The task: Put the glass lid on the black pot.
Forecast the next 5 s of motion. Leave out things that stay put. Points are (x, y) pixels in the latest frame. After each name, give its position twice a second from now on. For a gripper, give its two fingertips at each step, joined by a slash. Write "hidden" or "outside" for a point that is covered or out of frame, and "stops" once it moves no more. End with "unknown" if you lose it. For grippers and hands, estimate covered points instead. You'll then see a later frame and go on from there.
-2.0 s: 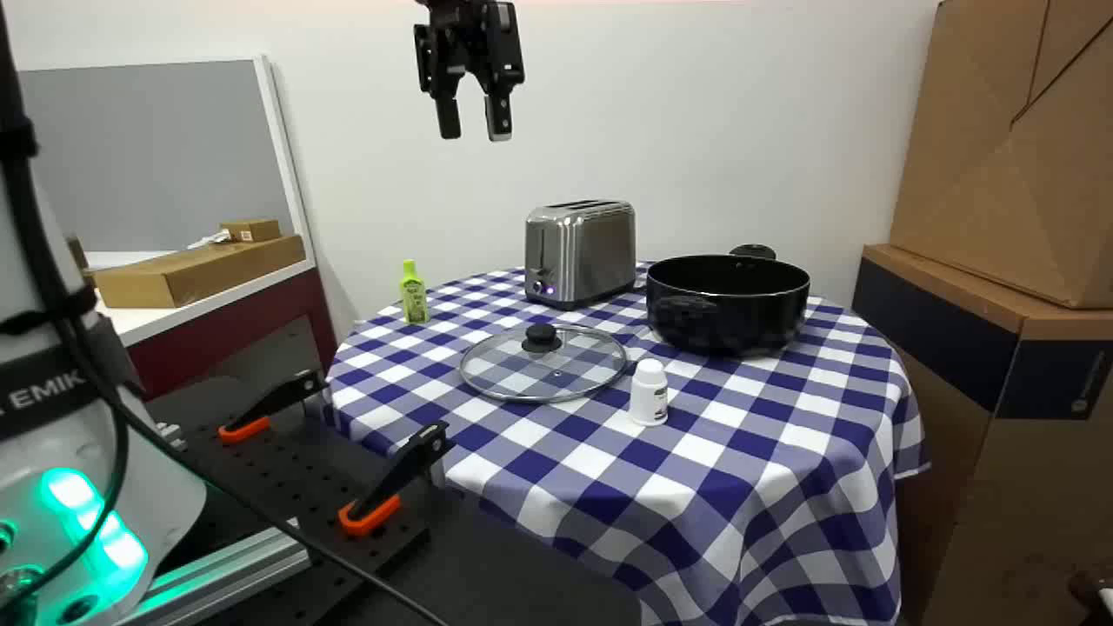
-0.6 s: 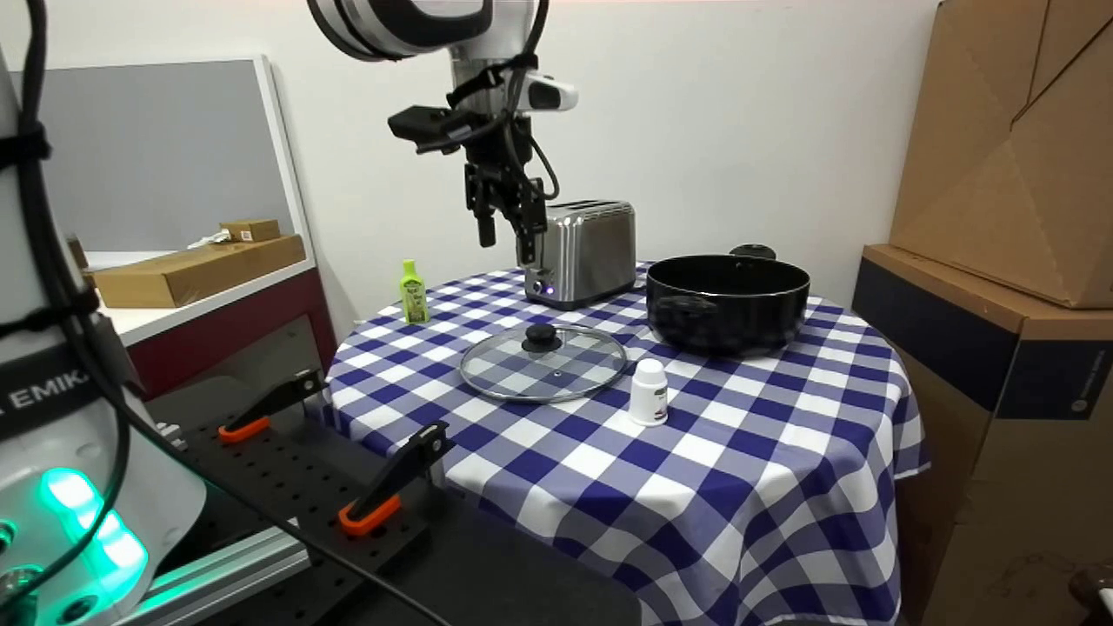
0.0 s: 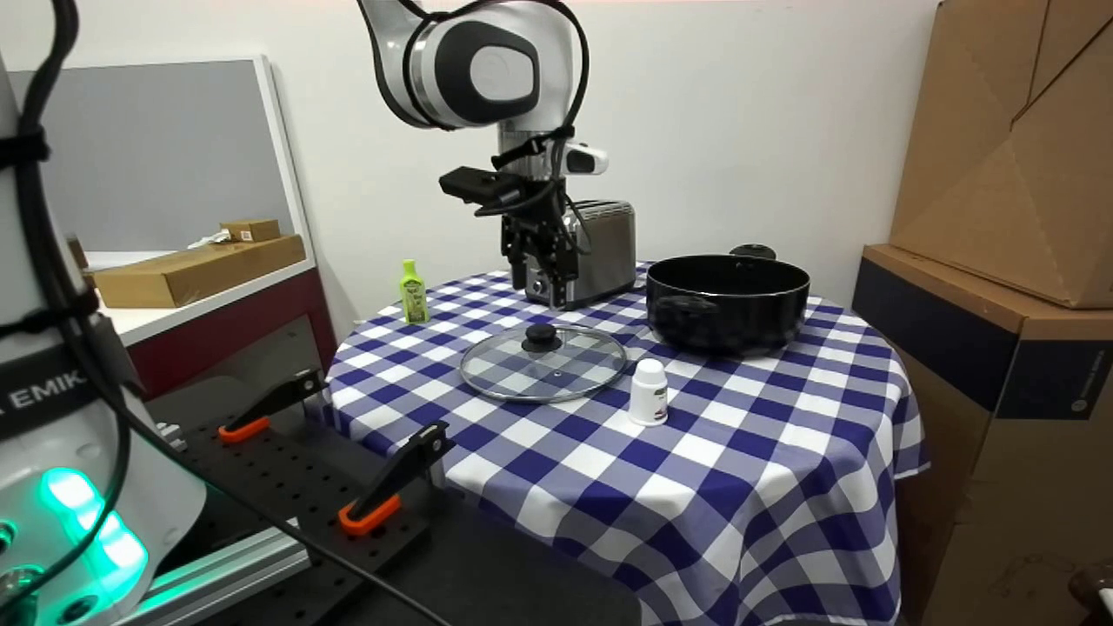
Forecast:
glass lid with black knob: (543, 360) (543, 360) (540, 360) (537, 360) (536, 360) (536, 360) (532, 361) (528, 339) (540, 275) (600, 198) (695, 170)
gripper: (557, 308)/(522, 290) (566, 329)/(531, 310) (558, 339)/(540, 330) (557, 333)/(554, 332) (560, 338)/(544, 329) (555, 338)/(521, 321) (545, 343)/(525, 334) (537, 337)/(518, 329) (552, 253)/(532, 248) (611, 171)/(589, 168) (715, 143)/(689, 142)

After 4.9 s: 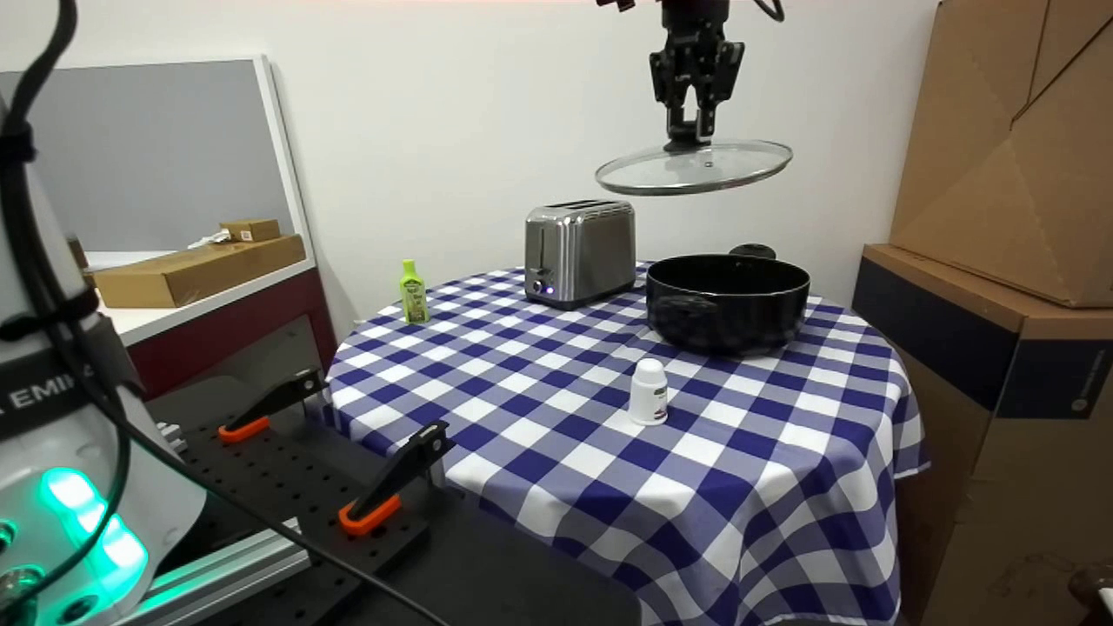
glass lid with black knob: (692, 165) (713, 199) (733, 234) (731, 249) (727, 261) (725, 265) stops
gripper: (703, 142)/(678, 140) (745, 171)/(719, 168) (749, 218)/(724, 213) (753, 238)/(728, 231) (740, 245)/(716, 239) (740, 249)/(716, 242) (738, 255)/(713, 248) (737, 256)/(713, 250) (742, 258)/(717, 254) (747, 256)/(708, 249) (744, 202)/(695, 193)

